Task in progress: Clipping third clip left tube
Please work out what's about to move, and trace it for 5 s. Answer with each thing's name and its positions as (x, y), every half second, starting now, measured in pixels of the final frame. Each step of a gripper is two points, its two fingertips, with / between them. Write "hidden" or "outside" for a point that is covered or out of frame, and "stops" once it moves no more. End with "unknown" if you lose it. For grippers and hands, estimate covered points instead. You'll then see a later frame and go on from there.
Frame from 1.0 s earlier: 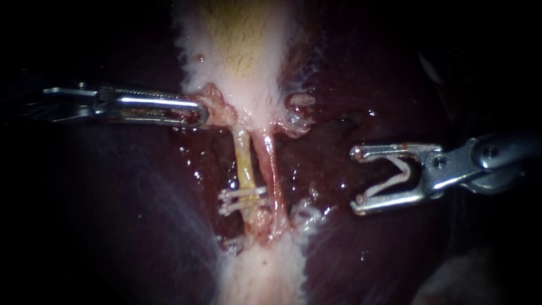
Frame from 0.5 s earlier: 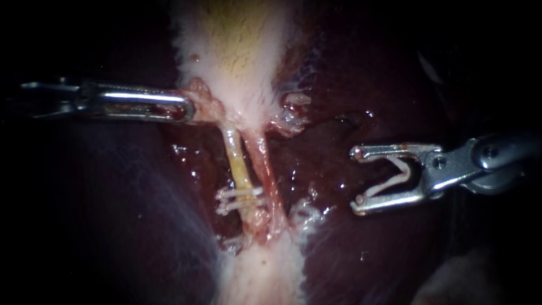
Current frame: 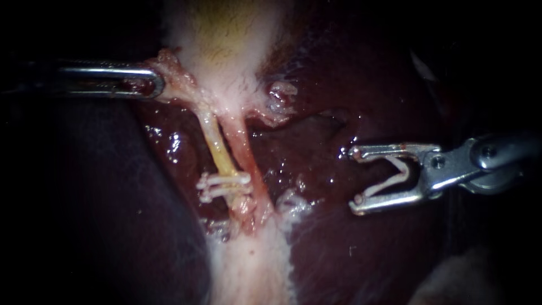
white surgical clip: (386, 176) (343, 180) (302, 170) (261, 160) (238, 151) (218, 146) (213, 143) (212, 140) (209, 135) (207, 129) (206, 126)
left gripper: (160, 77)/(162, 88) (164, 85)/(166, 96) (164, 88)/(166, 99) stops
right gripper: (351, 152)/(352, 208) (307, 158)/(308, 214) (270, 151)/(264, 202) (234, 145)/(220, 190) (213, 134)/(204, 180) (192, 131)/(182, 173) (186, 129)/(176, 170) (184, 125)/(174, 168) (181, 126)/(175, 156) (179, 127)/(175, 145) (177, 127)/(175, 138)

